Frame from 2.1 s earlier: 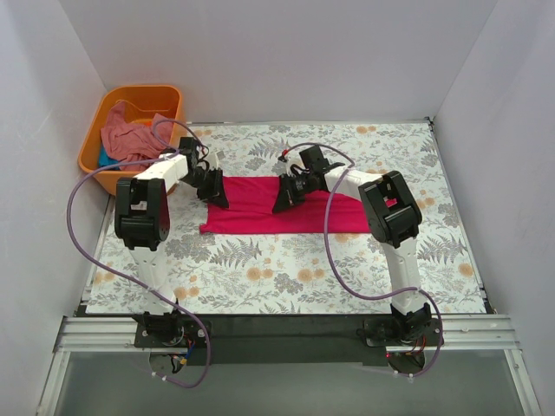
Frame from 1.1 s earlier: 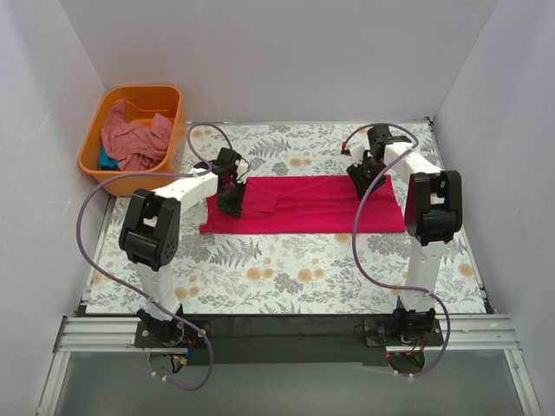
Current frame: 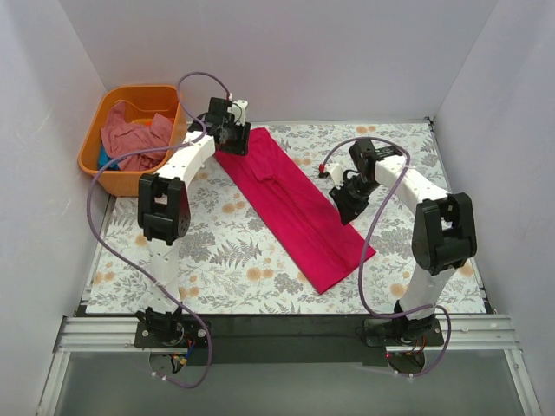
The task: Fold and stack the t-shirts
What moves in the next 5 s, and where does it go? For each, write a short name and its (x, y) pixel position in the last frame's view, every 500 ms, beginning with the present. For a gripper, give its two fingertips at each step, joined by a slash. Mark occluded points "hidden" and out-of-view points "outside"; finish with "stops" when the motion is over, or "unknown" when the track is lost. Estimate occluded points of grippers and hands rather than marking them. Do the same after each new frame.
red t-shirt: (293, 211) (298, 216) (287, 240) (286, 235) (282, 224) (285, 211) (287, 205) stops
robot's left gripper: (237, 151)/(247, 153) (234, 164)/(245, 165) (242, 183)/(251, 184) (255, 182)/(260, 183) (260, 169)/(265, 169) (258, 158)/(264, 158) (257, 152)/(267, 152) (235, 101)/(258, 108) (248, 214)/(260, 235) (262, 266)/(265, 281) (264, 269)/(266, 283)
robot's right gripper: (342, 224)/(344, 221) (347, 253)/(348, 251) (311, 300)/(311, 295) (302, 203)/(304, 200) (301, 181)/(303, 179) (305, 165)/(307, 163) (303, 160)/(312, 154) (301, 120)/(321, 95) (315, 234)/(318, 204) (320, 273)/(317, 256) (317, 277)/(314, 267)

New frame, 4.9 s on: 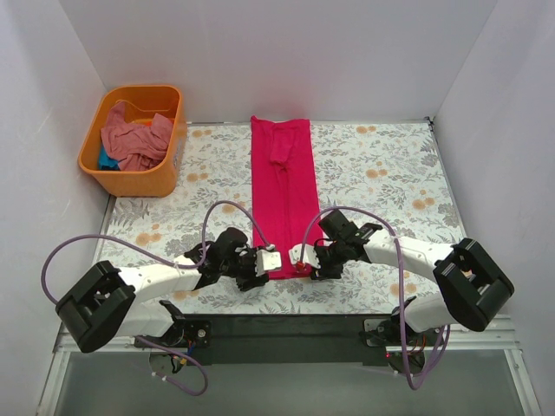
red t-shirt: (286, 203) (286, 202) (286, 211) (285, 202) (285, 194) (284, 186) stops
robot's left gripper: (264, 269)/(265, 284) (267, 272)/(267, 275) (266, 288)/(266, 290) (261, 247)/(261, 250) (261, 208)/(262, 210) (260, 185)/(261, 187) (257, 175)/(260, 185) (255, 166)/(263, 175) (271, 220)/(277, 217) (266, 234)/(272, 230) (256, 211)/(263, 218)
robot's right gripper: (318, 279)/(315, 266) (313, 269)/(313, 269) (316, 284)/(316, 284) (315, 256)/(315, 256) (311, 217)/(311, 217) (305, 188)/(305, 188) (305, 186)/(303, 178) (306, 172)/(308, 161) (295, 227)/(297, 225) (307, 239)/(309, 239) (310, 221)/(313, 209)

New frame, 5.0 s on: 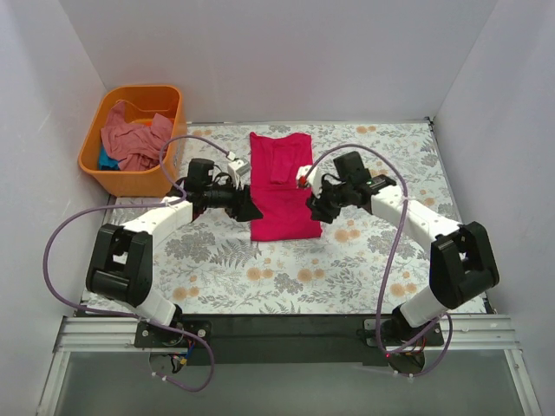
red t-shirt: (284, 188) (284, 188) (284, 188) (283, 181) (284, 174) (289, 219) (289, 233) (290, 224) (290, 216) stops
robot's left gripper: (257, 209)/(263, 216) (259, 227)/(263, 239) (260, 232)/(263, 240) (262, 223)/(262, 225) (262, 201)/(263, 203) (259, 261)/(259, 263) (258, 225)/(259, 227) (265, 191)/(265, 193) (268, 191)/(268, 193) (265, 184)/(269, 188) (268, 181)/(272, 181)
robot's right gripper: (311, 218)/(314, 207) (314, 235)/(315, 222) (313, 236)/(314, 229) (315, 227)/(315, 227) (316, 198)/(316, 198) (323, 259)/(323, 259) (324, 241)/(324, 241) (324, 208)/(324, 208) (321, 200)/(321, 200) (323, 195)/(327, 186) (313, 194)/(315, 193)

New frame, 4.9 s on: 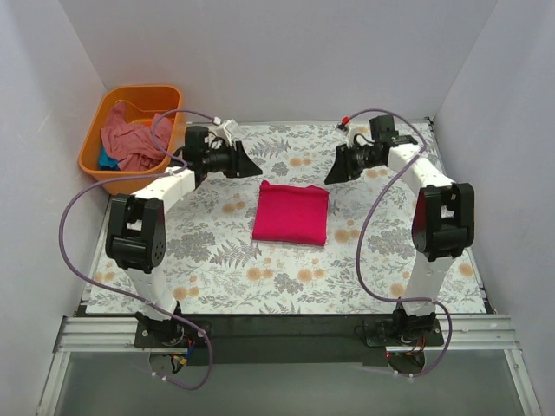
red t-shirt: (291, 214) (292, 208) (294, 204) (295, 204) (295, 205) (295, 205) (335, 193) (396, 181) (400, 181) stops
robot's left gripper: (258, 172)/(263, 172) (275, 194)/(278, 192) (272, 189)/(275, 185) (284, 213)/(286, 209) (275, 227)/(279, 222) (229, 163)/(244, 164) (217, 173)/(234, 175) (218, 178)/(236, 179) (218, 177)/(236, 178) (214, 171)/(232, 173) (212, 171)/(231, 173)
robot's right gripper: (324, 182)/(326, 181) (306, 198)/(308, 199) (309, 181)/(312, 183) (294, 216)/(297, 218) (308, 211)/(313, 214) (273, 199)/(294, 186) (304, 206)/(325, 194) (384, 194)/(405, 183) (392, 191)/(412, 177) (389, 203)/(414, 196) (383, 214)/(409, 212)

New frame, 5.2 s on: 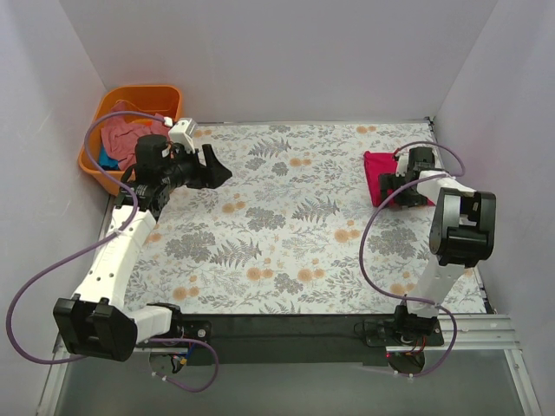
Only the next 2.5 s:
red t-shirt: (401, 179) (401, 160) (405, 148) (405, 143) stops
robot's left gripper: (212, 171)/(231, 172) (213, 172)/(232, 173) (214, 175)/(234, 176) (214, 177)/(235, 178) (216, 175)/(239, 174) (211, 215)/(235, 215)
robot's right gripper: (383, 207)/(408, 205) (383, 186)/(408, 186) (386, 172)/(410, 172) (387, 167)/(411, 166) (396, 147)/(422, 140) (358, 225)/(380, 213)

